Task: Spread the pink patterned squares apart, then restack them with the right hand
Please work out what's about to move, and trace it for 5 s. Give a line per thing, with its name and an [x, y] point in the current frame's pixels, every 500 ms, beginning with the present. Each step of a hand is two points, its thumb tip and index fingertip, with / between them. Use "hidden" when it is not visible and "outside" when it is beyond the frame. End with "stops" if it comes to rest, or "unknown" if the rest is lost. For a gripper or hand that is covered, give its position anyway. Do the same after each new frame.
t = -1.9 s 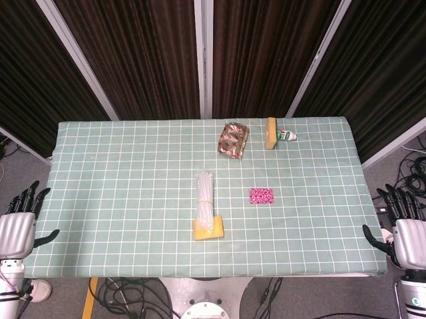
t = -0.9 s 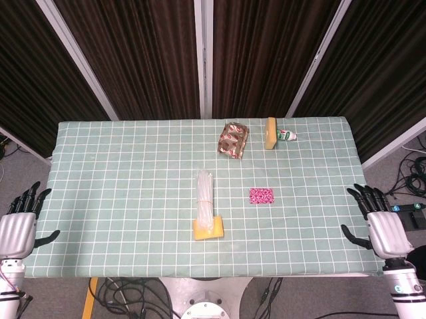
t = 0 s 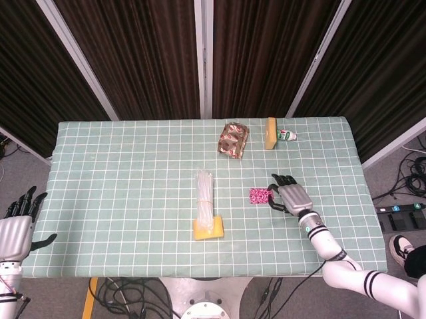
pink patterned square: [261, 196] [261, 196] [263, 201] [265, 215] [266, 221] stops
pink patterned square: [261, 196] [261, 196] [262, 198] [263, 205] [264, 207] [264, 207] [267, 207] [270, 207] [274, 208] [284, 210] [284, 210]
right robot hand: [270, 195]/[268, 190] [261, 195]/[261, 190] [262, 201]/[263, 195] [264, 216]/[263, 209] [261, 217]/[261, 210] [261, 212]/[261, 205] [271, 212]/[272, 205] [270, 211]/[270, 205] [266, 211]/[266, 205] [286, 214]/[287, 207] [288, 213]/[288, 205]

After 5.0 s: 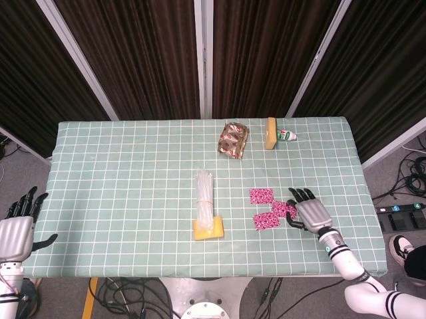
pink patterned square: [261, 196] [261, 196] [261, 196] [261, 196] [261, 196] [261, 196] [261, 196] [260, 196] [260, 194] [257, 194] [257, 217]
right robot hand: [288, 213]/[288, 205] [282, 219]/[282, 213] [276, 226]/[276, 219] [273, 218]/[272, 209] [256, 207]/[256, 187] [262, 205]/[260, 185] [262, 205]/[258, 187] [261, 204]/[258, 186] [260, 201]/[257, 184] [257, 202]/[254, 185] [258, 226]/[254, 208]

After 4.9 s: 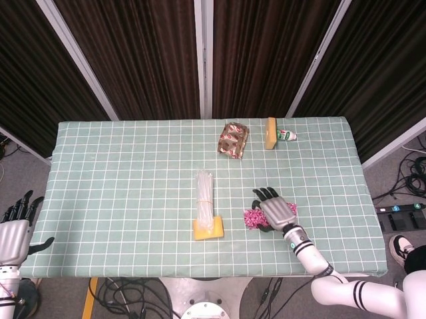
pink patterned square: [284, 210] [284, 210] [284, 210] [284, 210] hidden [284, 210] [283, 209] [283, 209] [278, 208] [265, 215] [258, 221]
right robot hand: [258, 225]/[253, 207] [262, 229]/[257, 211] [261, 230]/[256, 211] [262, 229]/[257, 209] [272, 224]/[269, 204] [284, 220]/[283, 200] [282, 218]/[281, 200] [282, 218]/[281, 200] [277, 216]/[276, 198] [267, 223]/[262, 206] [259, 228]/[254, 211]

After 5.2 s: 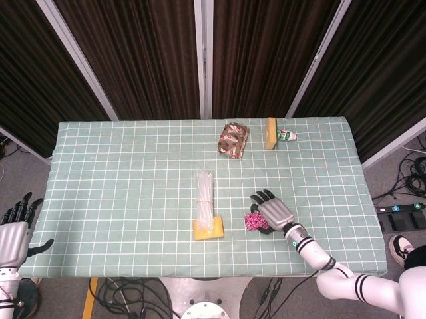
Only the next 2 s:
right robot hand: [258, 228]/[252, 211] [260, 229]/[254, 211] [261, 230]/[255, 211] [270, 218]/[265, 194] [303, 214]/[303, 184]

